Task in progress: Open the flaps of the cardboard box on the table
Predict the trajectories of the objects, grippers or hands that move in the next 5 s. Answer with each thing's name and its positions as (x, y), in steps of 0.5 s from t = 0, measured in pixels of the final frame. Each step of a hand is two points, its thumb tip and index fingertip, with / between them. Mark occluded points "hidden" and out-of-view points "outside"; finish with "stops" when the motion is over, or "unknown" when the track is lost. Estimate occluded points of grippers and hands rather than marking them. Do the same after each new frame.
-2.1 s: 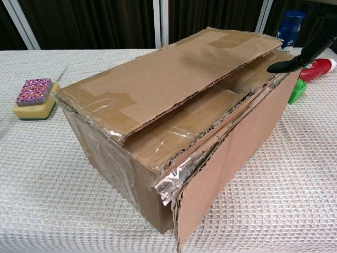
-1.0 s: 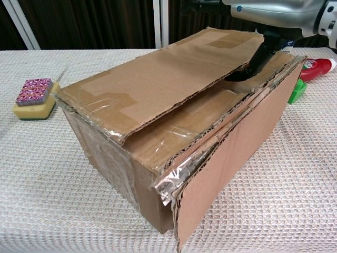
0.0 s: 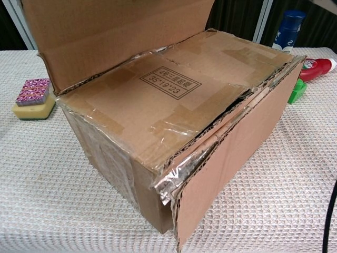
brown cardboard box: (171, 108) (169, 110) (178, 122) (178, 122) (178, 122) (178, 122) (178, 122) (176, 124) (173, 123) (171, 117) (164, 117)
left robot hand: outside outside outside outside (35, 21)/(62, 17) (118, 27)/(152, 32) (162, 43)/(185, 50) (181, 56)/(197, 59) (180, 28)/(195, 34) (167, 0)/(184, 4) outside

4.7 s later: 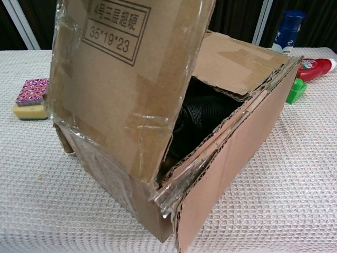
brown cardboard box: (168, 116) (161, 117) (167, 125) (171, 131) (171, 131) (171, 131) (171, 131) (173, 126) (174, 124) (173, 127) (171, 131)
left robot hand: outside outside outside outside (127, 48)/(155, 0) (170, 67)/(201, 4) (191, 62)/(217, 3) outside outside outside outside

